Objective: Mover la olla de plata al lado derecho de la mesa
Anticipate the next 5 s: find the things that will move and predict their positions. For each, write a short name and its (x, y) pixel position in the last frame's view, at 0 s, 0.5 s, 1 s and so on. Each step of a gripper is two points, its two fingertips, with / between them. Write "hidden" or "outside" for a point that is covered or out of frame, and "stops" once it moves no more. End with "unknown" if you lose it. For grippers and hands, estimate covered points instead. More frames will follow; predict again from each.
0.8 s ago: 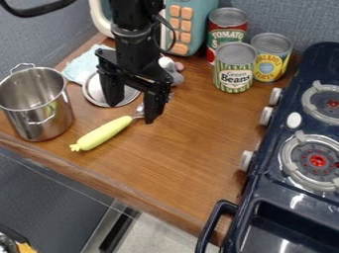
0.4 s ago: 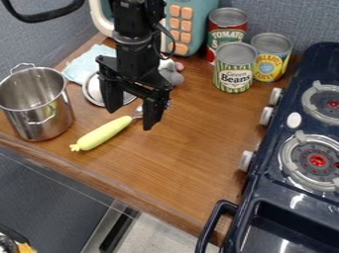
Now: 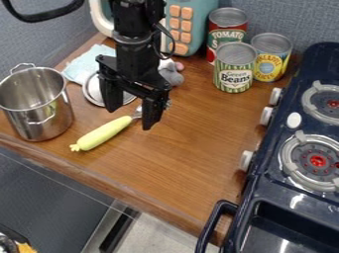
silver pot: (35, 103) (35, 103) (35, 103) (35, 103) (35, 103) (37, 103) (40, 102) (45, 96) (59, 67) (81, 46) (130, 57)
black robot gripper: (112, 110)/(148, 128) (92, 98)/(130, 112) (75, 92)/(113, 103) (62, 94)/(100, 103) (49, 96)/(86, 103) (49, 98)/(78, 104) (57, 101)/(73, 105) (66, 97)/(72, 100) (80, 69)/(86, 72) (102, 50)/(108, 53) (149, 65)/(154, 69)

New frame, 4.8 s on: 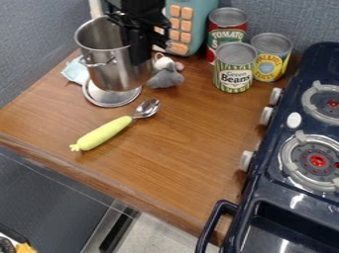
silver pot: (114, 53) (153, 61) (177, 73) (176, 91) (175, 109) (174, 112) (171, 114) (169, 114) stops
black robot gripper: (134, 61)/(139, 64) (172, 71)/(177, 75) (193, 85)/(198, 89) (190, 104)/(195, 108) (187, 123)/(191, 128) (185, 129)/(189, 133) (181, 133)/(185, 137) (173, 129)/(183, 140) (163, 126)/(183, 146) (149, 88)/(173, 112) (114, 72)/(149, 95)

